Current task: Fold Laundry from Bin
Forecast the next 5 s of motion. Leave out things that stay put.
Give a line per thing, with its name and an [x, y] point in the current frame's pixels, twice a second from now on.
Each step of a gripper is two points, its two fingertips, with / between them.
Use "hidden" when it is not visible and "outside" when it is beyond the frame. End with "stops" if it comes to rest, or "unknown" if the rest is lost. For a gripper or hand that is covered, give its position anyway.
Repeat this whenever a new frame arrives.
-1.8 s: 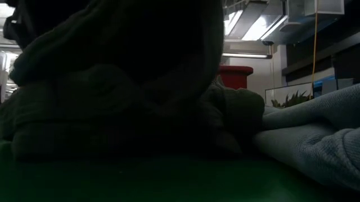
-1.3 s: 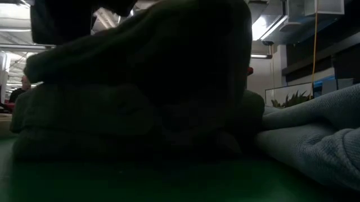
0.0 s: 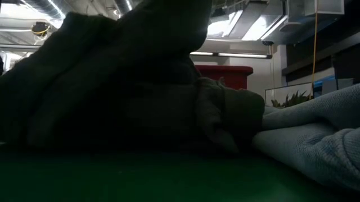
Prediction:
dark green shirt: [118, 87] [119, 86] [121, 89] [120, 88] [118, 85] [157, 80] [195, 75] [233, 70] stops
left gripper: outside outside outside outside outside outside outside outside [128, 40]/[161, 39] [143, 70]/[165, 76] [147, 128]/[165, 128]

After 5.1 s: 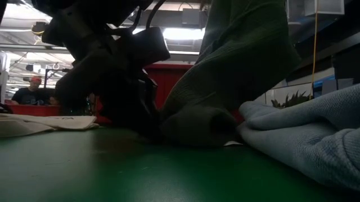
dark green shirt: [232, 70] [223, 72] [184, 60] [162, 68] [155, 75] [155, 76] [156, 77] [155, 77] [154, 80] [152, 85] [153, 87]
left gripper: [147, 140]/[164, 139] [157, 105]/[164, 102] outside outside outside outside outside outside outside outside outside

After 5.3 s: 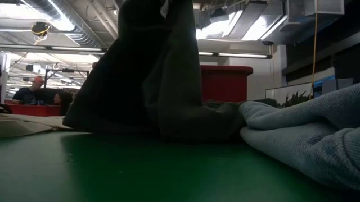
dark green shirt: [153, 87] [153, 86] [154, 84] [203, 80] [249, 79] [260, 78] [262, 77] [258, 74] [234, 66] [210, 57] [180, 51]
left gripper: outside outside outside outside outside [186, 45]/[206, 47] [204, 62]/[219, 59] [218, 76]/[229, 68] outside outside outside

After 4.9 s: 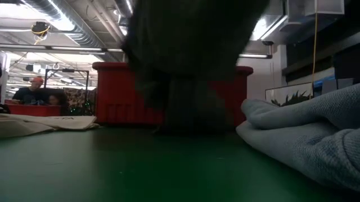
dark green shirt: [191, 50] [133, 54] [106, 58] [131, 67] [164, 81] [180, 95] [183, 106] stops
left gripper: outside outside outside outside [124, 47]/[129, 45] [133, 62]/[138, 61] [148, 79]/[157, 81] [158, 67]/[186, 66] [168, 54]/[215, 51] [207, 114]/[230, 111] [221, 138]/[231, 136]

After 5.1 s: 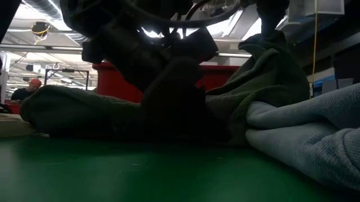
dark green shirt: [183, 107] [191, 97] [195, 94] [185, 115] [178, 122] [177, 122] [177, 122] [173, 129] stops
left gripper: [222, 140]/[231, 138] outside outside outside outside outside outside outside outside [34, 82]/[51, 82] [38, 98]/[52, 98]
right gripper: [265, 39]/[271, 39] [265, 39]/[270, 39] [264, 39]/[269, 39] [261, 40]/[267, 40] [261, 41]/[267, 41] [262, 42]/[267, 42] [263, 43]/[268, 43] [265, 49]/[269, 47] [281, 44]/[284, 42] [311, 23]/[316, 22] [330, 48]/[337, 47]

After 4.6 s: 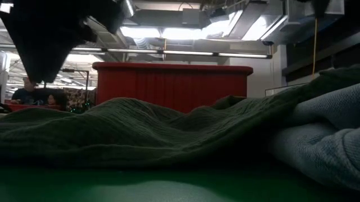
dark green shirt: [172, 130] [172, 130] [172, 130] [171, 130] [168, 129] [165, 124] [164, 123] [165, 130] [166, 135] stops
left gripper: [34, 82]/[51, 82] [39, 101]/[52, 101] [46, 116]/[55, 116] [48, 115]/[55, 114] [25, 114]/[31, 113] outside outside outside [59, 121]/[75, 121] [59, 122]/[73, 122] [59, 123]/[71, 123]
right gripper: [317, 19]/[322, 18] [333, 55]/[341, 55] [347, 84]/[356, 84] [350, 84]/[358, 84] outside outside outside outside outside outside outside

